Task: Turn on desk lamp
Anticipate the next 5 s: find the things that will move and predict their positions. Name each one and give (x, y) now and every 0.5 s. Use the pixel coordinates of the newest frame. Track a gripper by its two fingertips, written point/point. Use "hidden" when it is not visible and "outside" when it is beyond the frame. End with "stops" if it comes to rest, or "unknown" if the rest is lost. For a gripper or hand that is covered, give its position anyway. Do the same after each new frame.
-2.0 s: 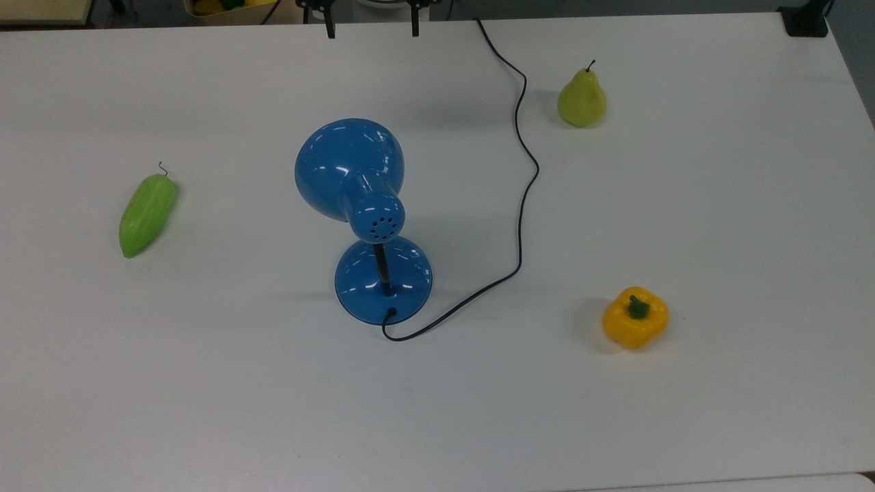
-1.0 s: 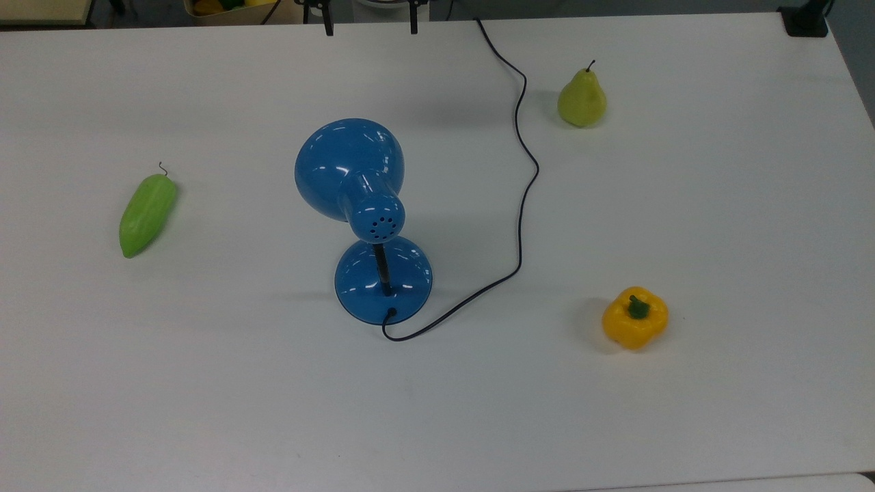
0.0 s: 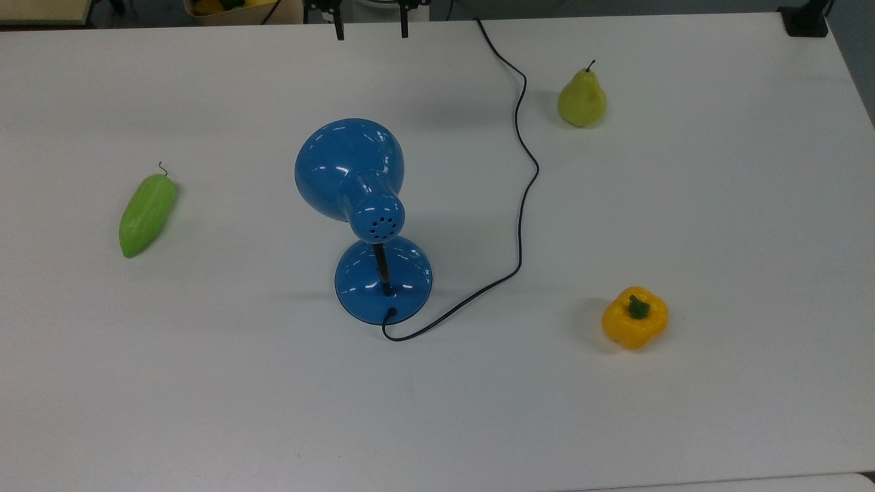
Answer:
black two-finger robot gripper: (340, 40)/(405, 37) (365, 42)/(388, 41) (375, 42)/(381, 42) (375, 47)/(381, 47) (375, 73)/(381, 73) (374, 118)/(381, 118) (373, 162)/(379, 162) (375, 200)/(382, 200) (377, 224)/(383, 224) (379, 238)/(384, 238) (379, 241)/(384, 241)

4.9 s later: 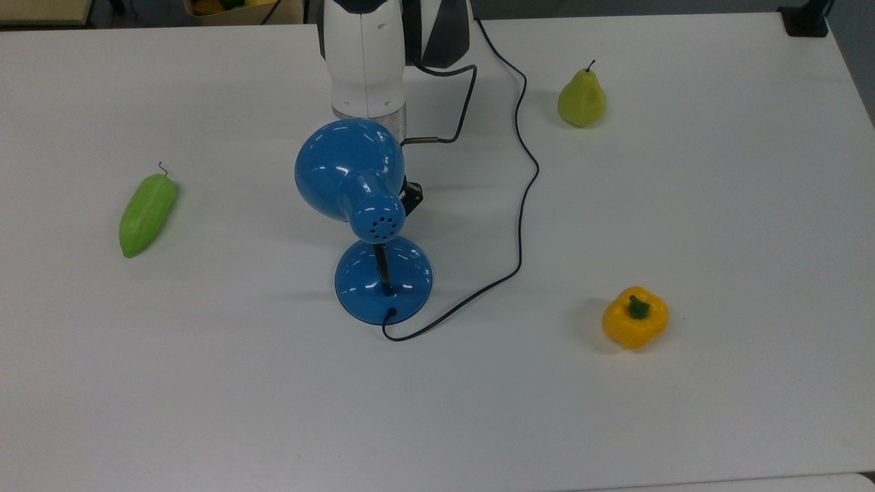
black two-finger robot gripper: (379, 241)/(384, 241) (379, 243)/(384, 243) (379, 246)/(384, 246) (379, 246)/(384, 246) (379, 246)/(384, 246) (378, 248)/(383, 248) (375, 249)/(381, 249) (368, 235)/(375, 235) (350, 193)/(381, 192) (333, 115)/(397, 111) (330, 56)/(405, 59)

